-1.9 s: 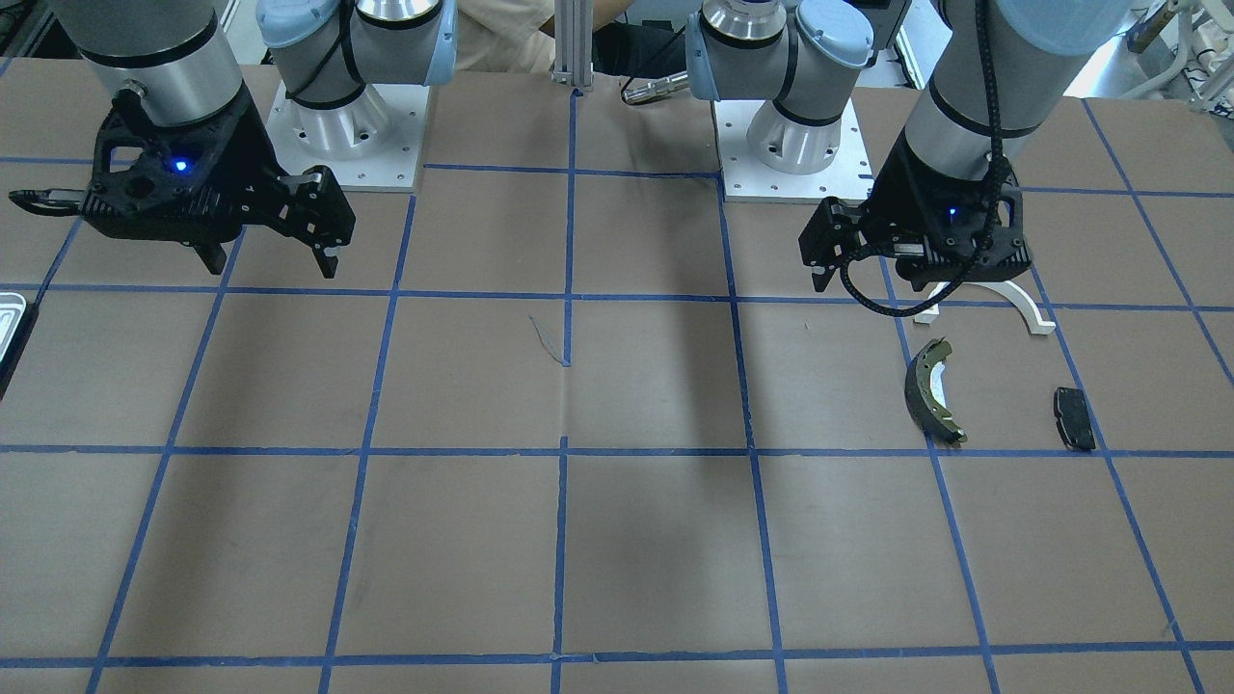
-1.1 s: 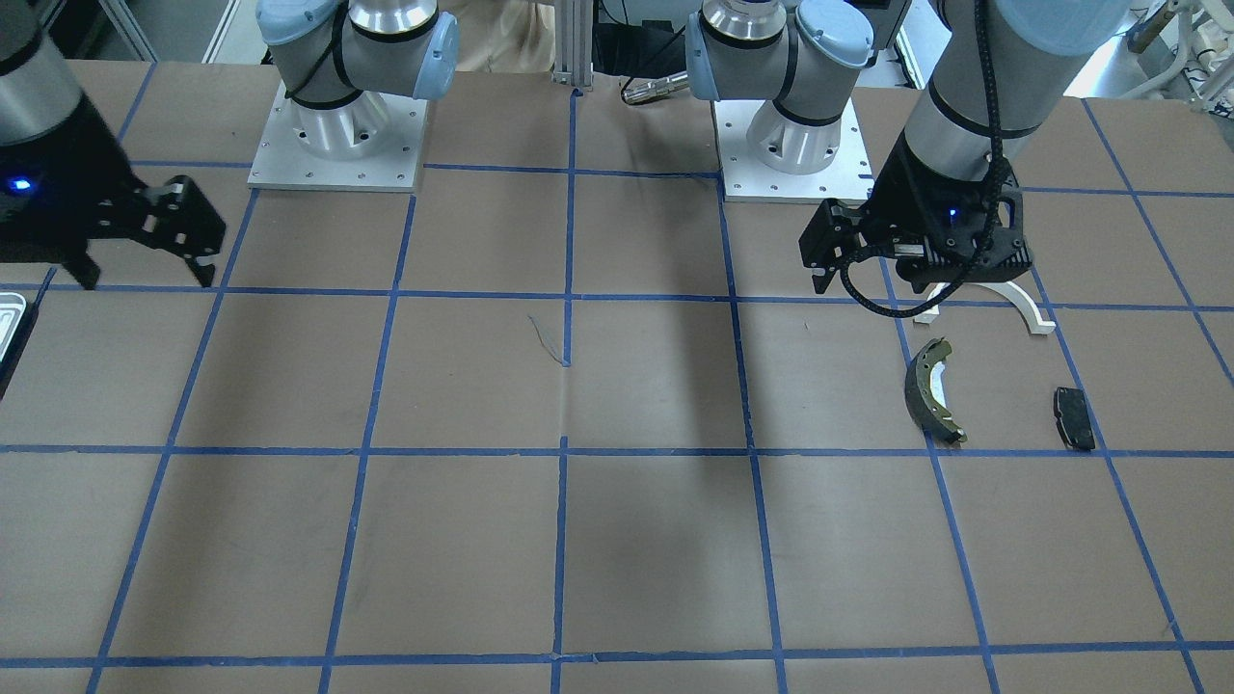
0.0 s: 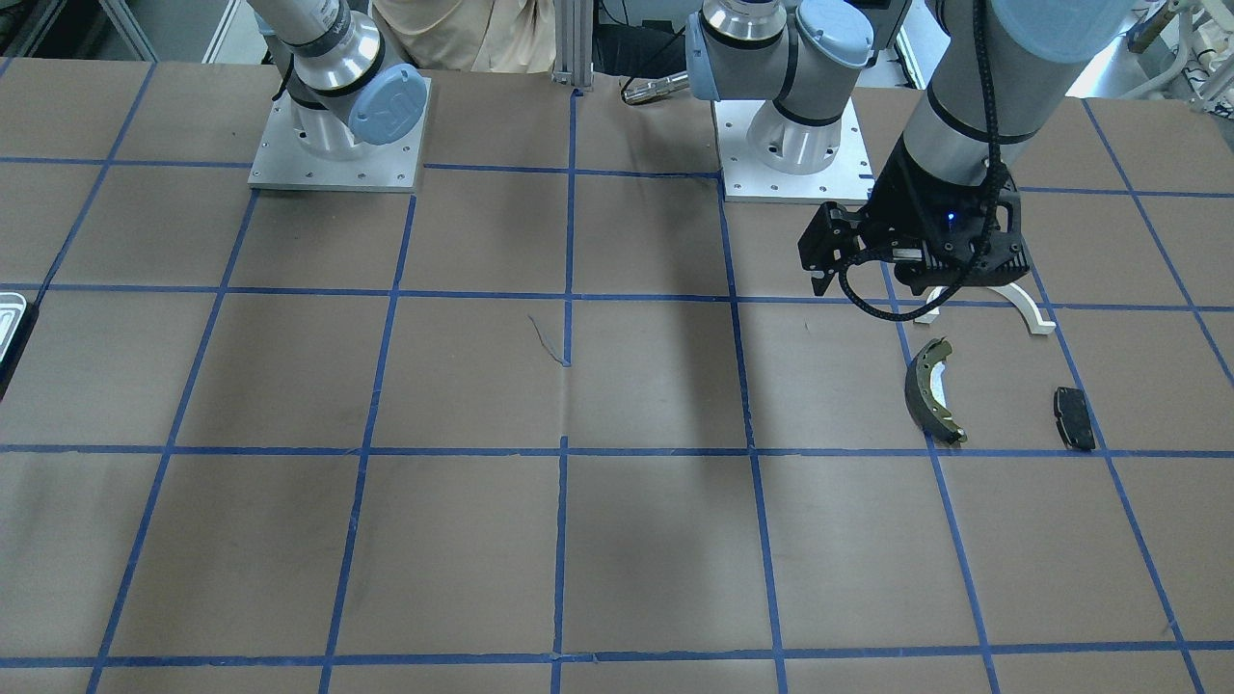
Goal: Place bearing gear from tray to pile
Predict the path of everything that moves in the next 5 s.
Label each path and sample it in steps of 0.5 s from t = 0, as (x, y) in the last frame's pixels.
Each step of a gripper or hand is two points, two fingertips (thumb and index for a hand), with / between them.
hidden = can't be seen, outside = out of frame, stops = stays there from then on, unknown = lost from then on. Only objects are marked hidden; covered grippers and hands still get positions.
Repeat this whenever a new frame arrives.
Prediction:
robot's right gripper: outside outside outside outside outside outside outside (131, 480)/(109, 480) (413, 465)/(393, 465) (570, 424)/(552, 424) (613, 417)/(593, 417)

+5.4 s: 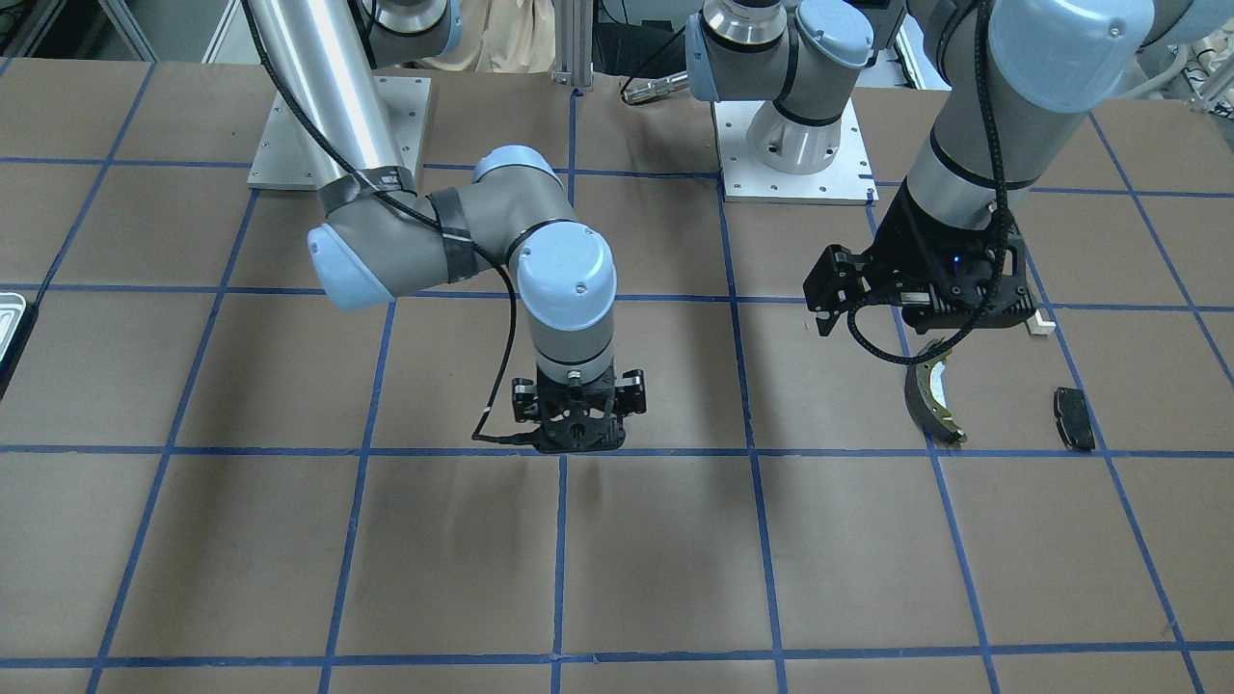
robot's left gripper: (911, 328)/(824, 329) (874, 350)/(789, 351) (752, 388)/(672, 386) (693, 420)/(622, 416) (664, 426)/(597, 419) (650, 429)/(591, 422) (645, 428)/(595, 422) (630, 429)/(611, 427) (667, 439)/(649, 438) (823, 451)/(804, 450) (974, 426)/(956, 425)
robot's right gripper: (612, 422)/(548, 425) (403, 463)/(319, 473) (121, 468)/(24, 472) outside outside outside outside outside outside outside outside

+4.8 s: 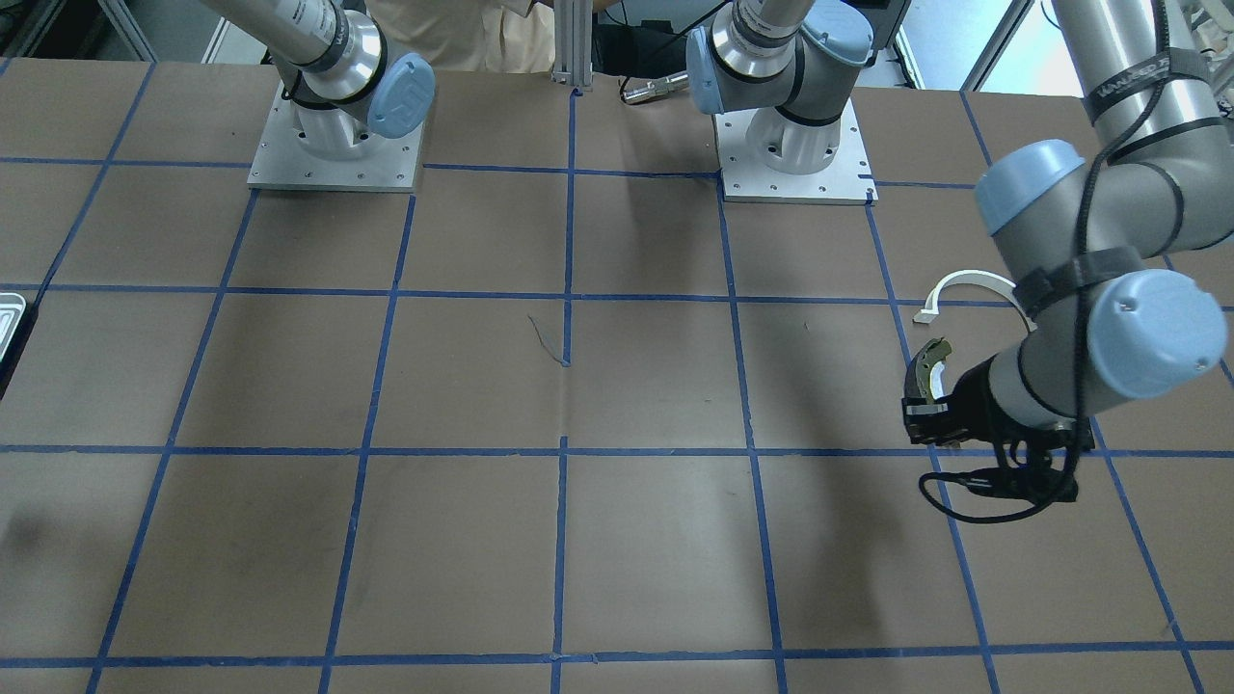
small black bearing gear: hidden hidden (1006, 395) (993, 396) (978, 397) stops
robot's left gripper: (929, 437)/(910, 436) (1018, 405)/(1001, 405) (1022, 397)/(1006, 396) (998, 398)/(983, 397) (991, 397)/(974, 396) (1025, 397)/(970, 393) (1046, 402)/(974, 399) (874, 416)/(796, 407) (719, 419)/(646, 407) (662, 411)/(596, 400) (649, 413)/(588, 402)
robot's right gripper: outside (196, 519)/(174, 518) (489, 462)/(469, 463) (611, 407)/(593, 408) (621, 414)/(588, 419) (494, 425)/(408, 433) (355, 329)/(255, 328) (350, 304)/(249, 298) (337, 304)/(235, 295) (330, 306)/(228, 296) (325, 302)/(222, 291)

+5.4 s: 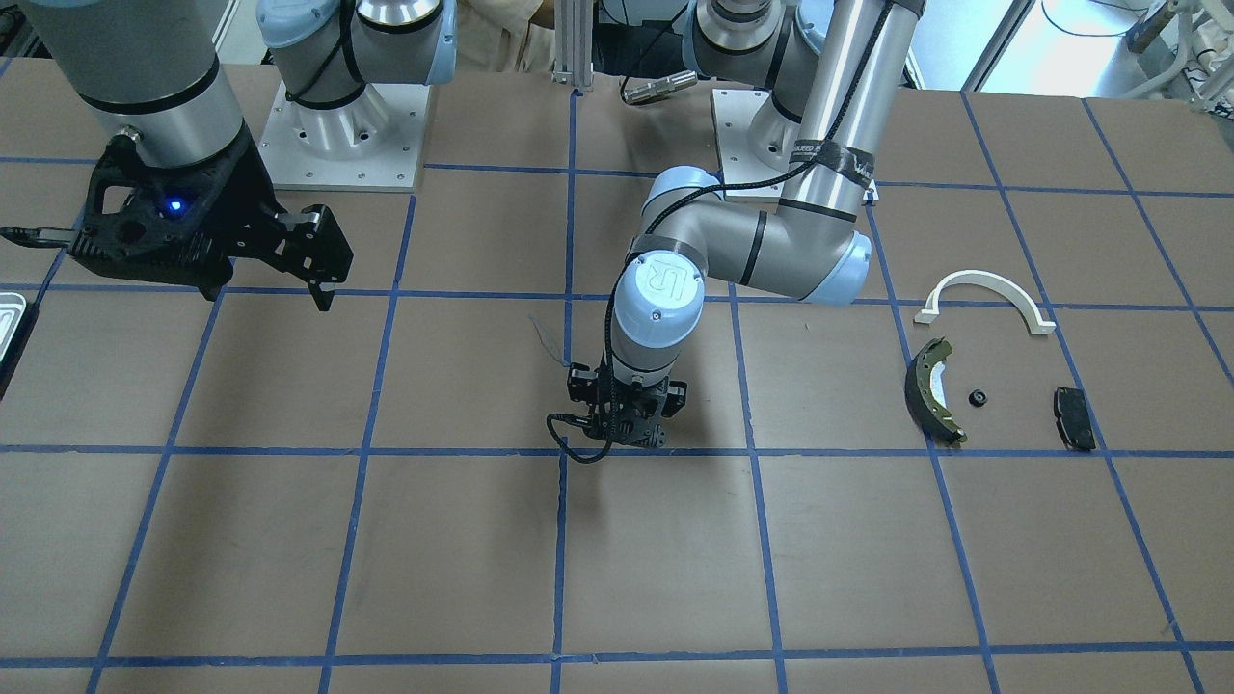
small black bearing gear: hidden hidden hidden hidden (1053, 395) (1040, 394) (1019, 393) (1000, 391) stops
human hand: outside outside (634, 25)/(636, 44) (637, 31)/(643, 50) (642, 42)/(656, 61) (640, 49)/(657, 66) (634, 52)/(649, 67) (628, 56)/(641, 67) (623, 52)/(635, 65) stops
robot's left gripper: (643, 416)/(593, 407) (624, 416)/(608, 413) (677, 444)/(659, 441) (882, 455)/(863, 453) (1057, 409)/(1040, 408) (1048, 398)/(1033, 396) (1023, 399)/(1008, 395) (1009, 395)/(994, 391) stops
robot's right gripper: (323, 303)/(221, 293) (321, 295)/(218, 285) (320, 282)/(216, 272) (333, 273)/(230, 266) (336, 266)/(232, 261) (330, 256)/(224, 256) stops

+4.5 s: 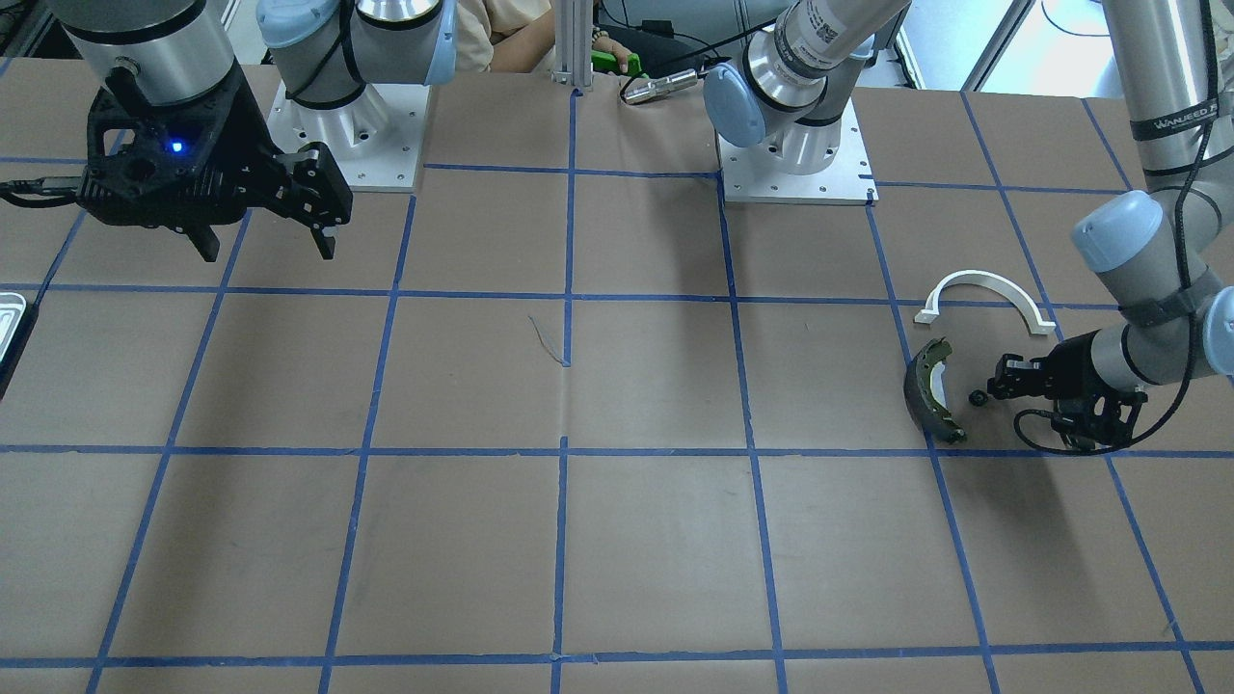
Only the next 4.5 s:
robot's left gripper: (1003, 391)/(989, 388) (1004, 392)/(988, 388) (1019, 394)/(986, 385) (1066, 392)/(1011, 383) (1083, 377)/(999, 370) (979, 342)/(887, 341) (893, 303)/(799, 293) (869, 262)/(779, 250) (867, 256)/(779, 245) (888, 253)/(799, 246)

